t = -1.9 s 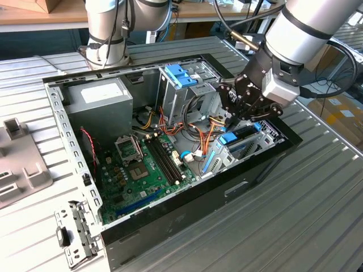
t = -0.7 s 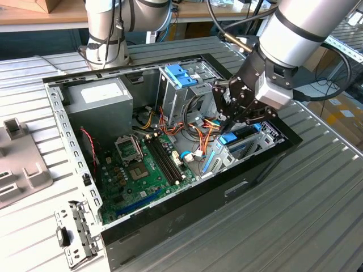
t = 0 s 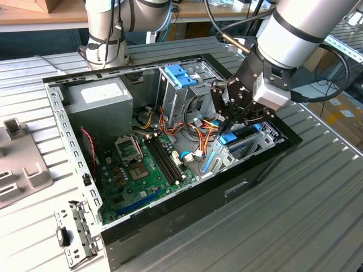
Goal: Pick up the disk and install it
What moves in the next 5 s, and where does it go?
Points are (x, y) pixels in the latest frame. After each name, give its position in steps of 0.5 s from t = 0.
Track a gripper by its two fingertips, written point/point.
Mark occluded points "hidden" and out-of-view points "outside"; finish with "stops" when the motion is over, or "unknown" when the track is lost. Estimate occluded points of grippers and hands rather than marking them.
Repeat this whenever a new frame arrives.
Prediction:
power cable with black connector: (210, 128) (213, 127) (217, 125) (220, 123) (222, 122) (223, 122) (225, 121) stops
gripper: (225, 127)/(227, 128) (227, 125)/(230, 127) (232, 123)/(234, 124) (234, 122)/(237, 123) (237, 121)/(240, 122) (239, 120)/(242, 122) (241, 120)/(244, 121) stops

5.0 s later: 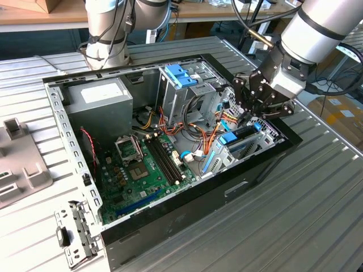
power cable with black connector: (226, 121) (227, 120) (228, 120) (228, 119) (229, 119) (230, 119) (231, 118) (231, 119) (233, 119) stops

